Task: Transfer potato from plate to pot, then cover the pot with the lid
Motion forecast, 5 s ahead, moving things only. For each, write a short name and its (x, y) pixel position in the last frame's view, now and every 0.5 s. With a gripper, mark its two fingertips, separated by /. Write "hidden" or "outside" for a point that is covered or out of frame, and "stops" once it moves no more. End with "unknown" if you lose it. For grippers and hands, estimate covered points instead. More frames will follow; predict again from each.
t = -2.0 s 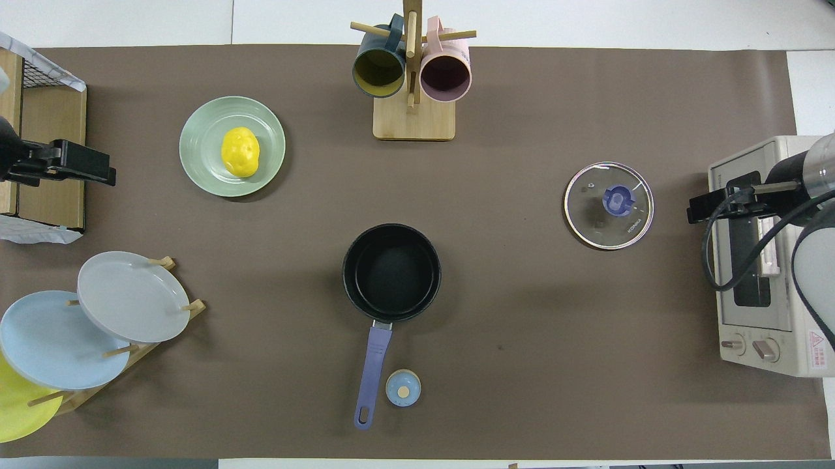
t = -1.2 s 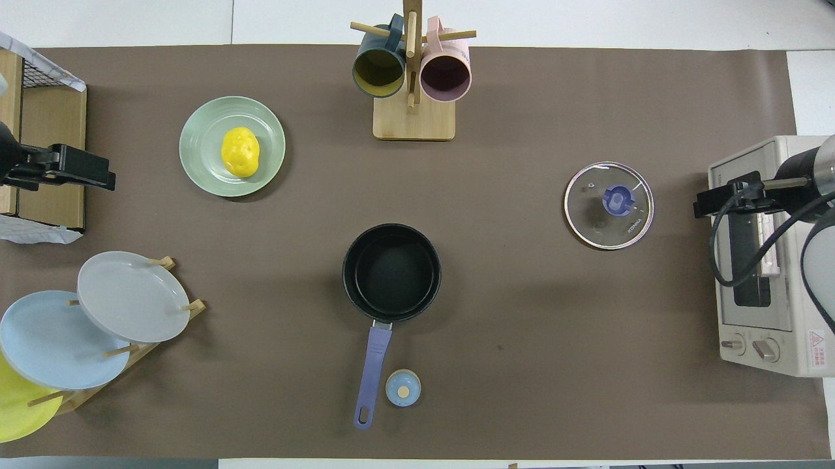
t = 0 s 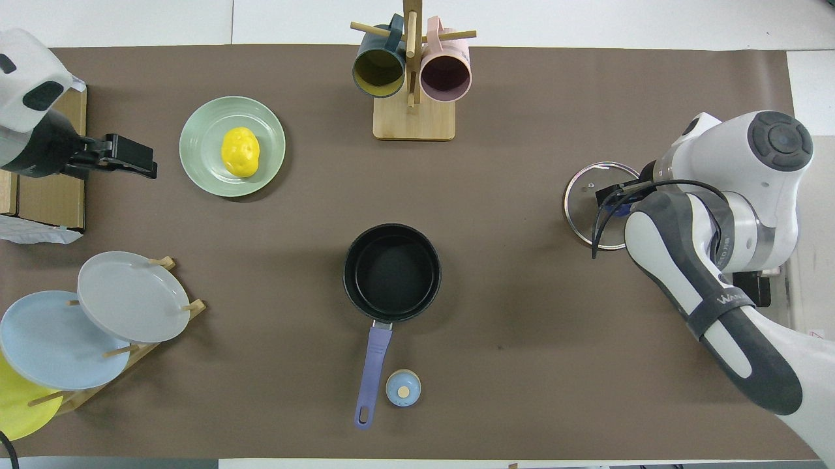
yellow potato: (240, 151) (240, 151) (240, 151) (240, 151) (240, 151) (240, 151) (240, 151) (240, 151) (239, 151) (225, 148) (250, 178)
glass lid with blue knob: (608, 206) (608, 206) (608, 206) (610, 206) (620, 196) (617, 193) (569, 205) (540, 212) (540, 212) (544, 210) (548, 208)
robot's left gripper: (150, 169)/(86, 170) (212, 152)/(156, 156) (222, 143)/(169, 146) (231, 138)/(180, 142) (245, 140)/(196, 141) (243, 141)/(194, 140) (249, 141)/(202, 140) (253, 140)/(207, 139) (258, 150)/(214, 148) (248, 139)/(216, 140) (262, 158)/(221, 164)
robot's right gripper: (647, 192)/(601, 201) (636, 197)/(593, 206) (632, 195)/(591, 207) (625, 197)/(596, 206) (621, 194)/(601, 201) (649, 183)/(624, 192) (552, 206)/(526, 212) (552, 206)/(526, 212) (552, 204)/(526, 210) (558, 203)/(532, 209) (560, 201)/(534, 208)

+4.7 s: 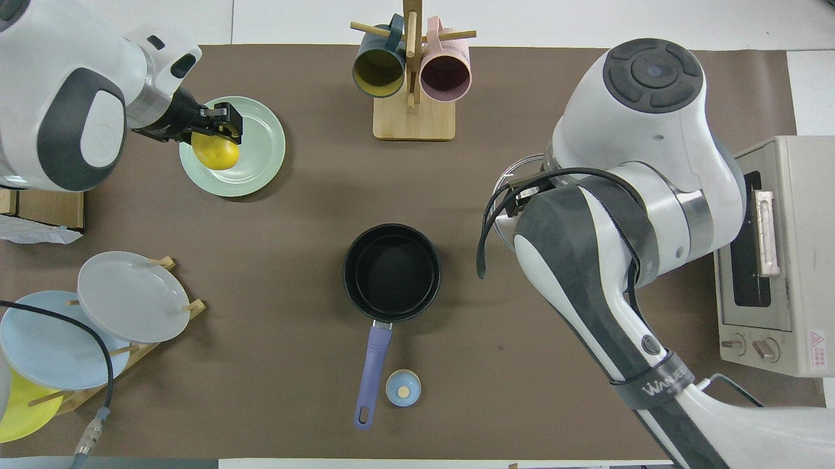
yellow potato: (214, 145) (284, 210) (383, 283) (397, 294) (397, 292) (395, 290) hidden (395, 290) (395, 290) (395, 290) hidden
glass lid with blue knob: (548, 208) (548, 208) (548, 208) (548, 208) (548, 208) (548, 208) (548, 208) (535, 210) (505, 214) (440, 242) (395, 264)
robot's left gripper: (235, 137)/(198, 140) (311, 200)/(269, 207) (400, 270)/(363, 275) (412, 284)/(379, 287) (412, 279)/(380, 281) (412, 286)/(380, 287) (413, 287)/(380, 287) (417, 278)/(370, 279) (376, 236)/(320, 239) (223, 193)/(160, 195) (161, 187)/(97, 188)
robot's right gripper: (560, 201)/(534, 208) (560, 201)/(534, 208) (560, 201)/(534, 208) (560, 201)/(534, 208) (560, 201)/(534, 208) (560, 201)/(534, 208) (560, 201)/(534, 208) (560, 201)/(534, 208) (556, 200)/(530, 207) (459, 231)/(432, 235) (402, 257)/(378, 259)

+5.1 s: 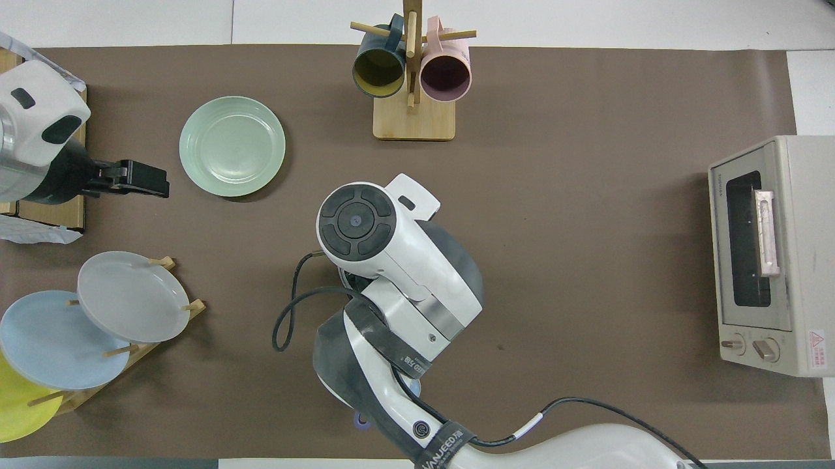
robot's left gripper: (161, 188)/(97, 188) (144, 186)/(78, 188) (111, 205)/(38, 207) (112, 200)/(39, 202) (110, 199)/(36, 201) (115, 212)/(42, 214) (114, 210)/(42, 212) (111, 210)/(38, 212) stops
robot's right gripper: (401, 254)/(377, 257) (402, 260)/(378, 263) (402, 261)/(379, 264) (401, 264)/(378, 266) (402, 270)/(379, 271) (404, 270)/(379, 272) (415, 262)/(363, 264) (480, 213)/(419, 214) (692, 178)/(626, 192) (703, 196)/(636, 209) (706, 196)/(639, 209)

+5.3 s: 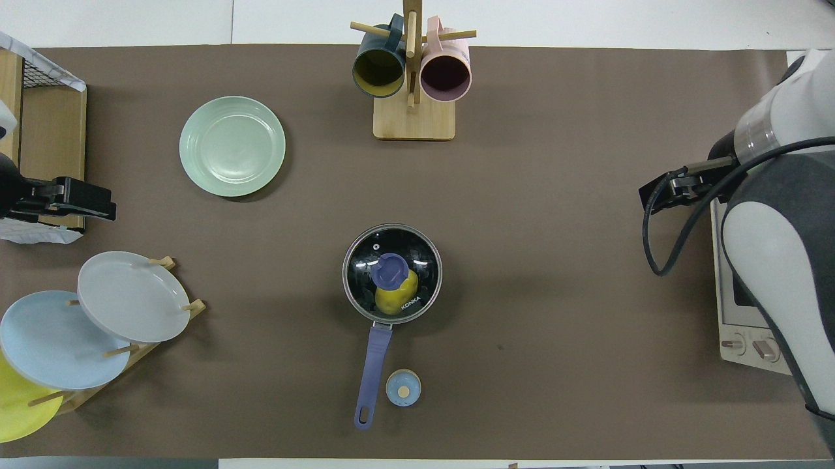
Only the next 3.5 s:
robot's right gripper: (717, 195)/(649, 206) (720, 195)/(652, 206) (727, 208)/(657, 219) (741, 210)/(671, 220) (740, 213)/(670, 223) (758, 220)/(686, 229) stops

